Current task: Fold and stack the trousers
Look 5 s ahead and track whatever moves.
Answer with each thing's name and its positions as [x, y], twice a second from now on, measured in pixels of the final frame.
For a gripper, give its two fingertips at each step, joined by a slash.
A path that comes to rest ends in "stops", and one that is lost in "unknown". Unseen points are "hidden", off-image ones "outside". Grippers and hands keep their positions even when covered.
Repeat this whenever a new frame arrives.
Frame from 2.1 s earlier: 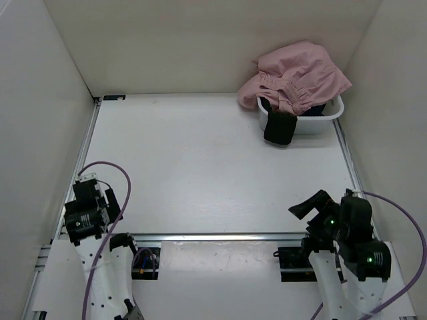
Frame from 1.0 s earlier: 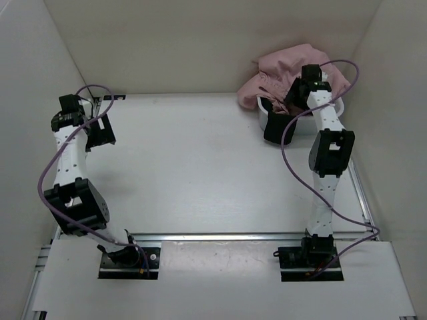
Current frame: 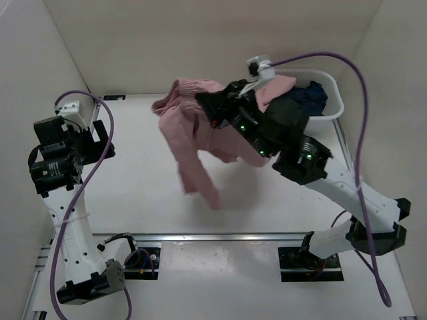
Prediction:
pink trousers: [213, 129] [187, 169] [189, 165] [191, 165] [197, 169] [197, 174] [194, 171] [179, 147] [160, 121] [196, 152] [213, 163]
robot's left gripper: [86, 151]/[112, 145] [84, 149]/[110, 142] [132, 202]/[153, 201] [140, 188]/[152, 188] [109, 140]/[111, 140] [133, 165]/[153, 163] [158, 203]/[176, 207] [134, 128]/[134, 128] [131, 140]/[152, 142] [120, 153]/[142, 151] [108, 133]/[127, 129]
robot's right gripper: [198, 93]/[198, 93] [217, 113]/[232, 123] [222, 140]/[240, 145] [211, 127]/[220, 132] [219, 143]/[219, 143] [223, 148]/[240, 157] [225, 156]/[238, 165] [210, 114]/[210, 114] [232, 119]/[232, 119] [284, 166]/[284, 166] [320, 182]/[320, 182]

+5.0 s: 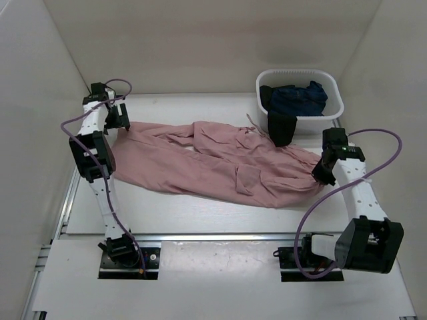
pink trousers: [213, 163] [212, 163] [202, 137] [202, 178] [199, 179] [198, 177] [195, 165] [209, 180] [209, 183] stops
robot's left gripper: [109, 134]/[128, 130] [123, 137]/[124, 137] [68, 111]/[68, 111] [88, 210]/[99, 201] [72, 206]/[88, 191] [88, 194]/[88, 194] [64, 145]/[64, 144] [92, 219]/[92, 219] [81, 217]/[84, 214] [63, 187]/[83, 174] [96, 163]/[115, 157]
robot's right gripper: [320, 182]/[320, 182] [315, 177]/[315, 177] [323, 144]/[323, 144] [303, 201]/[307, 206] [305, 200]/[311, 208] [305, 206]/[305, 206] [331, 144]/[331, 144] [316, 221]/[316, 221] [325, 217]/[325, 220] [338, 178]/[346, 193] [310, 186]/[311, 187]

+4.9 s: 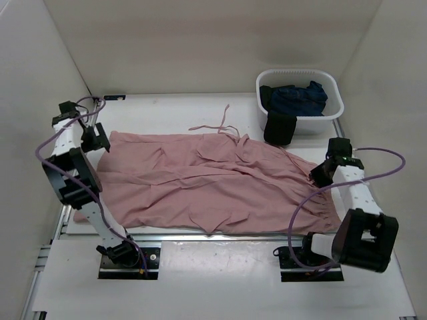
pink trousers: [207, 185] [206, 185] [205, 186] [204, 187] [206, 180] [208, 189] [206, 200] [207, 203] [210, 209] stops
robot's left gripper: [89, 159]/[109, 151] [98, 174]/[115, 169] [92, 131]/[111, 125] [108, 143]/[122, 139] [103, 133]/[103, 133] [75, 168]/[75, 168] [66, 185]/[66, 185] [74, 216]/[74, 215] [74, 225]/[74, 225] [67, 236]/[78, 222] [78, 193]/[92, 184]
robot's right gripper: [312, 181]/[314, 183] [313, 196]/[314, 198] [324, 148]/[332, 163] [314, 172]/[314, 172] [323, 157]/[323, 157] [332, 188]/[332, 188] [324, 199]/[324, 199] [326, 211]/[326, 211] [334, 216]/[334, 216] [334, 209]/[340, 229] [303, 174]/[308, 178]

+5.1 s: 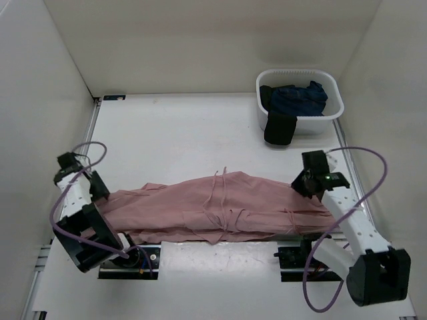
pink trousers: [210, 209] [211, 199] [212, 184] [212, 184] [213, 185] [213, 185] [213, 185] [215, 185] [212, 187] [197, 189] [196, 190]
robot's left gripper: [93, 206]/[106, 198] [100, 197]/[112, 193] [94, 172]/[111, 167] [97, 191]/[114, 186] [97, 192]/[114, 187] [96, 192]/[114, 187] [97, 194]/[115, 189] [97, 195]/[115, 190] [96, 182]/[117, 176] [107, 199]/[127, 194] [107, 198]/[128, 194]
robot's right gripper: [295, 188]/[296, 188] [293, 194]/[293, 194] [280, 159]/[287, 163] [229, 171]/[229, 171] [233, 198]/[233, 198] [281, 161]/[298, 177] [315, 186]/[325, 206] [324, 188]/[324, 188] [333, 156]/[333, 156] [221, 169]/[221, 169] [186, 181]/[206, 174]

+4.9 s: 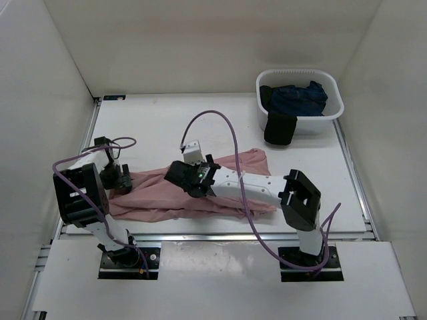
pink trousers: [195, 190] [197, 189] [197, 189] [199, 189] [216, 188] [241, 181] [202, 192] [193, 194] [189, 197] stops
robot's left gripper: [108, 198]/[128, 194] [107, 198]/[128, 194] [107, 198]/[128, 194] [107, 198]/[128, 194] [104, 183]/[125, 178] [103, 179]/[125, 174] [111, 188]/[132, 183] [114, 194]/[135, 189] [113, 194]/[135, 189] [134, 173]/[154, 172] [137, 191]/[157, 190]
robot's right gripper: [192, 180]/[211, 174] [229, 173]/[229, 173] [240, 171]/[262, 176] [262, 194]/[278, 203] [293, 178]/[294, 178] [248, 168]/[249, 168] [191, 174]/[192, 174] [174, 186]/[180, 181] [176, 195]/[179, 191] [183, 212]/[183, 212] [199, 169]/[216, 162]

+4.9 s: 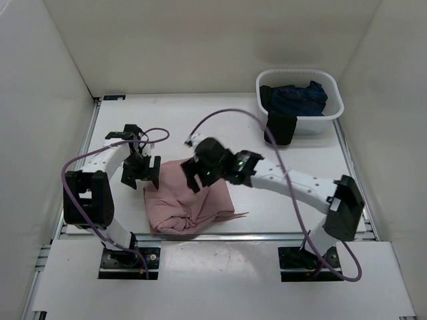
pink trousers: [187, 196] [187, 195] [185, 182] [184, 179] [185, 182] [184, 183] [184, 183] [185, 181] [189, 173] stops
robot's left gripper: [138, 188]/[158, 187] [141, 198]/[153, 198] [140, 157]/[159, 157] [144, 186]/[164, 191] [148, 202]/[152, 203] [142, 202]/[160, 207] [140, 189]/[160, 191] [141, 191]/[157, 193] [150, 174]/[166, 176] [113, 162]/[136, 160] [31, 153]/[58, 140]
robot's right gripper: [189, 185]/[205, 174] [210, 174]/[223, 175] [220, 169]/[224, 171] [211, 151]/[222, 158] [220, 162]/[220, 162] [222, 148]/[234, 156] [213, 180]/[228, 186] [224, 184]/[224, 184] [236, 162]/[236, 162] [245, 137]/[264, 145] [293, 146]/[317, 157]

